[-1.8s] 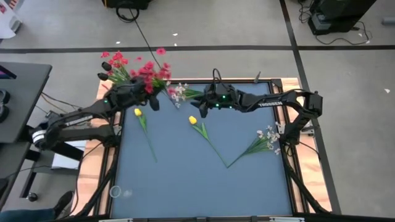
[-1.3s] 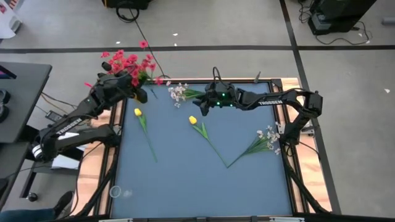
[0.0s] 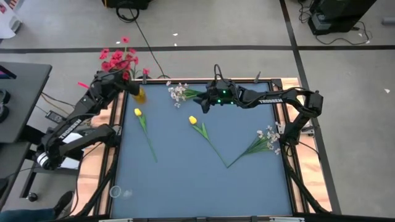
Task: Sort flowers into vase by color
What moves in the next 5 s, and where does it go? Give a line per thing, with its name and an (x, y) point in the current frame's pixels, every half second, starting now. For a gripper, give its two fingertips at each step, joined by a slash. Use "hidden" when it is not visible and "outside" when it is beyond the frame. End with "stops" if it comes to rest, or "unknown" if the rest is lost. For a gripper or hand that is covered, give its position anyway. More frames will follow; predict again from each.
pink flower bunch: (123, 66) (125, 68) (126, 68) (126, 68) (125, 69) (125, 70) (125, 70) (125, 70) (125, 70) (123, 71) (120, 73)
robot's left gripper: (129, 74)/(129, 74) (127, 76)/(131, 78) (118, 80)/(128, 82) (113, 85)/(123, 88) (133, 92)/(139, 95) (160, 109)/(164, 112) (165, 126)/(169, 129) (169, 137)/(172, 141) (162, 152)/(164, 157) (151, 170)/(152, 176) (152, 170)/(153, 176)
robot's right gripper: (193, 100)/(196, 96) (194, 101)/(199, 97) (194, 100)/(200, 96) (196, 105)/(202, 102) (197, 109)/(203, 106) (207, 125)/(214, 120) (206, 144)/(212, 138) (208, 151)/(215, 146) (194, 156)/(199, 153) (175, 166)/(177, 164) (179, 163)/(184, 159)

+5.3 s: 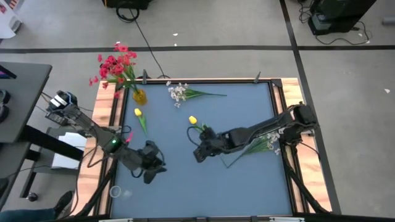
white flower bunch: (190, 94) (190, 94) (190, 94) (190, 94) (190, 94) (190, 94) (190, 94) (190, 94) (190, 94) (190, 94) (187, 76)
robot's left gripper: (166, 165)/(167, 170) (172, 155)/(174, 160) (176, 145)/(178, 150) (179, 128)/(181, 131) (177, 116)/(180, 119) (175, 110)/(179, 113) stops
robot's right gripper: (196, 150)/(202, 146) (195, 150)/(200, 145) (205, 143)/(211, 139) (203, 130)/(208, 126) (202, 115)/(205, 109) (204, 100)/(207, 94) (208, 100)/(210, 93) (211, 96)/(213, 90) (211, 98)/(213, 92) (212, 99)/(213, 97) (206, 93)/(207, 92)

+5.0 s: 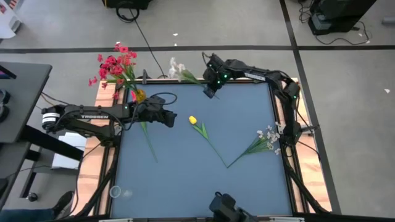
white flower bunch: (187, 76) (178, 66) (173, 79) (167, 90) (155, 108) (136, 138) (115, 155) (98, 160) (85, 165) (90, 173) (95, 180)
robot's left gripper: (173, 112)/(177, 114) (181, 98)/(185, 101) (183, 93)/(186, 99) (185, 98)/(185, 99) (170, 120)/(170, 120) (150, 151)/(149, 152) (118, 174)/(117, 175) (102, 172)/(101, 172) (96, 182)/(95, 182) (104, 188)/(103, 188) (103, 191)/(103, 191)
robot's right gripper: (206, 93)/(207, 92) (196, 88)/(197, 88) (190, 108)/(191, 107) (190, 113)/(191, 110) (190, 103)/(194, 98) (187, 126)/(190, 120) (184, 141)/(189, 138) (185, 157)/(190, 156) (185, 158)/(190, 157) stops

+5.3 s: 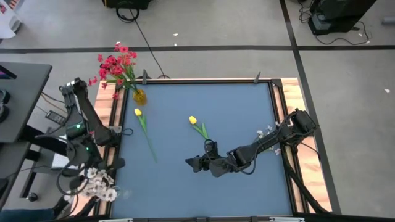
white flower bunch: (98, 185) (106, 189) (107, 190) (112, 187) (111, 193) (111, 194) (111, 194) (112, 194) (104, 197) (110, 196) (113, 194)
robot's left gripper: (108, 194)/(107, 194) (113, 196)/(112, 197) (115, 196)/(115, 197) (117, 195)/(114, 197) (116, 195)/(108, 202) (107, 195)/(96, 203) (110, 193)/(100, 201) (111, 190)/(101, 200) (103, 193)/(90, 205) (101, 190)/(85, 200) (104, 180)/(89, 189)
robot's right gripper: (186, 161)/(190, 160) (186, 161)/(190, 160) (186, 162)/(190, 160) (186, 163)/(191, 161) (185, 163)/(190, 161) (173, 155)/(178, 150) (176, 146)/(181, 138) (177, 148)/(183, 140) stops

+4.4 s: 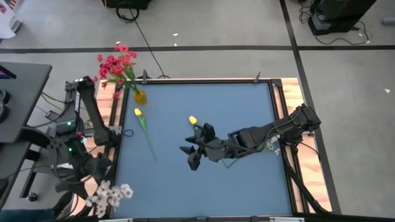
white flower bunch: (109, 197) (112, 194) (115, 196) stops
robot's left gripper: (103, 192)/(88, 203) (104, 183)/(89, 192) (118, 149)/(107, 160) (125, 122)/(122, 134) (146, 118)/(147, 128) (118, 171)/(108, 178) (117, 171)/(114, 174) (143, 148)/(137, 159) (156, 139)/(154, 148) (157, 132)/(156, 142) (158, 129)/(157, 138)
robot's right gripper: (180, 148)/(186, 140) (181, 148)/(186, 140) (184, 131)/(190, 124) (217, 104)/(223, 99) (237, 113)/(245, 111) (223, 137)/(229, 136) (219, 134)/(224, 133) (229, 133)/(236, 133) (247, 144)/(255, 147) (249, 146)/(255, 150) (251, 148)/(255, 150)

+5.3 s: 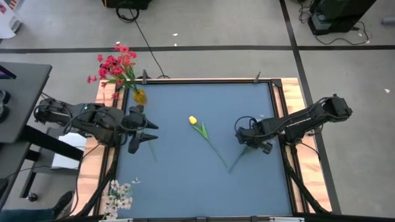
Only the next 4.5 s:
white flower bunch: (252, 142) (231, 122) (201, 114) (173, 125) (155, 133) (143, 140) (137, 144) (137, 147) (134, 151) (131, 146)
robot's left gripper: (158, 128)/(157, 137) (158, 128)/(158, 137) (147, 121)/(146, 130) (121, 104)/(119, 112) (118, 102)/(116, 109) (119, 100)/(117, 107) (119, 101)/(118, 107) (120, 99)/(119, 106) (120, 99)/(119, 106) (123, 106)/(122, 112)
robot's right gripper: (248, 145)/(249, 145) (230, 129)/(230, 129) (199, 123)/(199, 122) (168, 144)/(168, 143) (148, 151)/(148, 150) (138, 155)/(138, 155) (132, 160)/(131, 159) (131, 162)/(131, 162) (132, 166)/(132, 165) (129, 159)/(128, 158)

